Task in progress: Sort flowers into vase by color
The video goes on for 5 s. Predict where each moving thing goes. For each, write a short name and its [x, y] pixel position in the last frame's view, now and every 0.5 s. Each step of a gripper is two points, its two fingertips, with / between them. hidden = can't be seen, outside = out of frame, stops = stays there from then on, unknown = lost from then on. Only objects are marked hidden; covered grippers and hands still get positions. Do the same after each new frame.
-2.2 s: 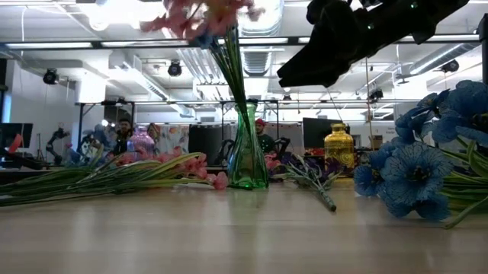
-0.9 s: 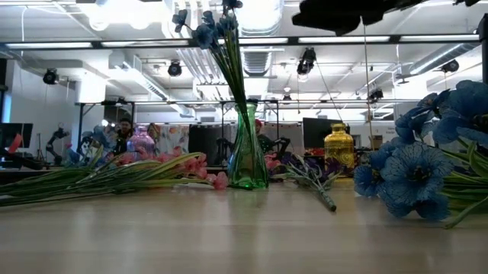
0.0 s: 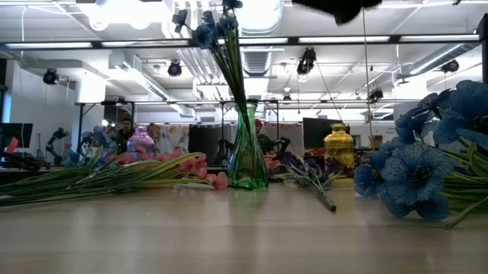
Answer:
pink flower bunch: hidden [108, 5] [138, 15] [169, 25] [211, 30] [247, 36] [261, 40] [258, 39] [259, 38] [258, 35] [225, 24]
robot's right gripper: outside/[288, 11] outside outside outside outside outside outside outside outside outside outside

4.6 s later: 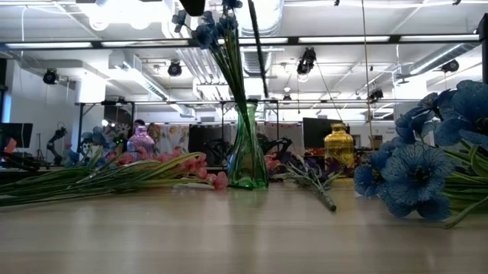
pink flower bunch: [257, 34] [217, 21] hidden hidden [303, 23] [300, 26] [294, 26] [297, 26] [305, 26] [312, 31] [333, 36]
robot's right gripper: outside outside outside outside outside outside outside outside outside outside [323, 27]/[324, 28]

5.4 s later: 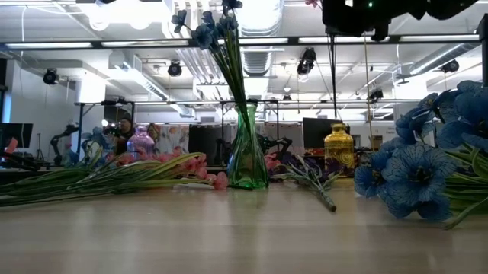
pink flower bunch: [332, 42] [336, 50] [338, 55] [339, 62] [336, 67] stops
robot's left gripper: outside [137, 0]/outside [139, 5]/outside [139, 5]/outside [139, 9]/outside [125, 34]/[127, 14] [108, 59]/[112, 41] [82, 72]/[88, 55] [87, 72]/[92, 55] [90, 72]/[95, 56] [92, 71]/[94, 56]
robot's right gripper: [323, 37]/[324, 38] [328, 45]/[329, 45] [328, 51]/[330, 51] [327, 59]/[333, 60] [326, 77]/[338, 79] [333, 79]/[347, 85] [336, 83]/[349, 90] [335, 92]/[347, 104] [336, 115]/[348, 134] [367, 128]/[385, 146] [467, 136]/[484, 127]

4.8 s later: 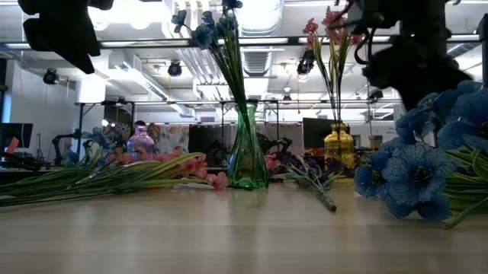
dark purple flower bunch: hidden hidden hidden hidden hidden [401, 161] [389, 167] [387, 172] [388, 171] [392, 160] [388, 81]
robot's left gripper: [91, 71]/[95, 56] [94, 71]/[95, 56] [96, 71]/[97, 56] [96, 71]/[97, 57] [95, 71]/[96, 57] [96, 71]/[96, 57] [96, 71]/[96, 57] [96, 69]/[96, 55] [110, 35]/[108, 15] [107, 46]/[104, 29] [113, 39]/[110, 19]
robot's right gripper: [414, 137]/[433, 140] outside outside outside outside [448, 161]/[448, 161] [430, 156]/[437, 156] [431, 188]/[447, 185] [436, 199]/[445, 197] [445, 175]/[446, 175] [445, 106]/[446, 107]

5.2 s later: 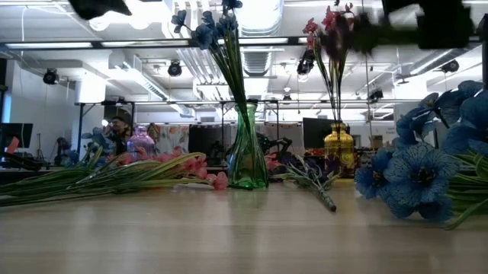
dark purple flower bunch: [381, 36] hidden hidden hidden [203, 8] [188, 16] [162, 23] [146, 30] [147, 39] [148, 48] [148, 56]
robot's left gripper: [130, 13]/outside outside outside outside outside outside outside [159, 18]/[159, 18] [153, 57]/[153, 57] [153, 68]/[153, 68] [153, 75]/[153, 75]
robot's right gripper: [422, 52]/[423, 54] outside outside outside outside outside outside outside outside outside outside/[254, 2]

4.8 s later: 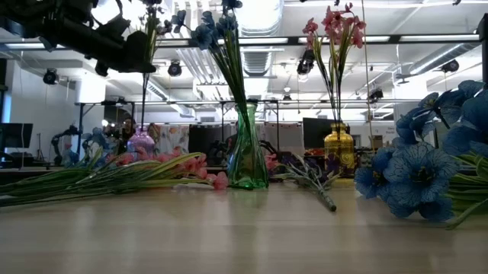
dark purple flower bunch: [149, 53] [147, 59] [146, 63] [137, 84] [131, 87] stops
robot's left gripper: [154, 70]/[154, 70] [152, 75]/[153, 75] [151, 76]/[154, 75] [138, 91]/[145, 90] [119, 87]/[129, 85] [91, 67]/[101, 65] [78, 45]/[89, 40] [79, 46]/[86, 36] [103, 35]/[105, 22] outside outside
robot's right gripper: outside outside/[255, 2] outside/[255, 2] outside/[255, 2] outside/[255, 2] outside outside [371, 20]/[377, 40] [386, 23]/[385, 44] [368, 22]/[366, 42] [398, 56]/[396, 72]

